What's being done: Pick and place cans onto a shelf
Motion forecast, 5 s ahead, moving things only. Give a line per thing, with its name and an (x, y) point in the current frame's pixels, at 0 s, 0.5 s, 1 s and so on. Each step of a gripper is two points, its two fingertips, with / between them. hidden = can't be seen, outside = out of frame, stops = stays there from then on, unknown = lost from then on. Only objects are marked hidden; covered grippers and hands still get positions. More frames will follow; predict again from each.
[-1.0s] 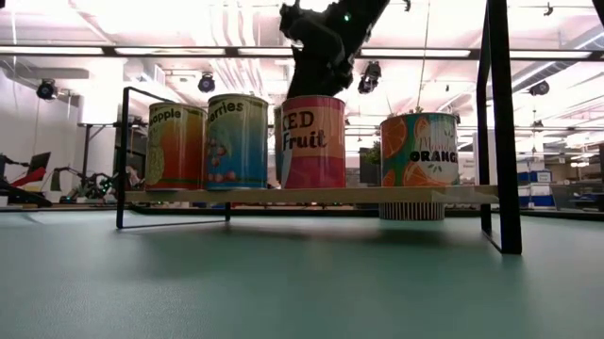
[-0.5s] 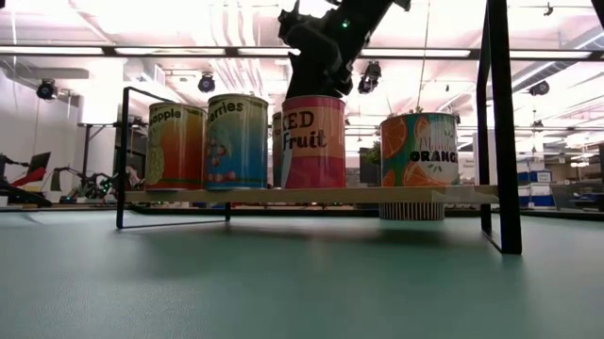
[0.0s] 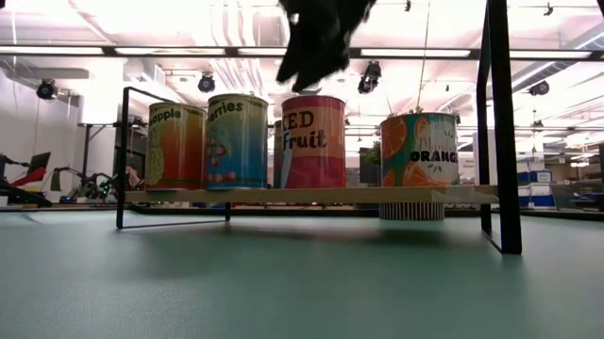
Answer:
tomato can: (298, 152) (298, 152) (298, 152) (292, 151) (285, 151) (277, 151) stops
robot's right gripper: (279, 88)/(294, 97) (331, 113)/(337, 114) (312, 117)/(312, 117) (324, 123)/(324, 123) (309, 124)/(309, 124) (305, 121)/(305, 121) (315, 102)/(315, 102) (304, 112)/(304, 112) (296, 110)/(296, 110) (306, 79)/(306, 79) (319, 22)/(319, 22)

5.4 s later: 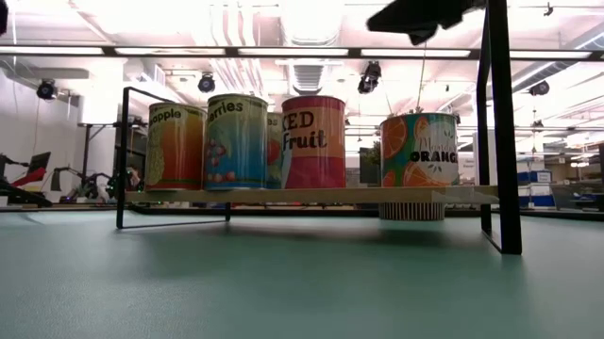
robot's left gripper: outside outside outside (124, 4)/(124, 4) (142, 51)/(142, 51) (143, 72)/(143, 72) stops
robot's right gripper: (363, 11)/(363, 11) (412, 21)/(412, 21) outside (450, 12)/(450, 12) (476, 29)/(476, 29) (479, 69)/(479, 69) (476, 76)/(476, 76) (474, 81)/(474, 81) stops

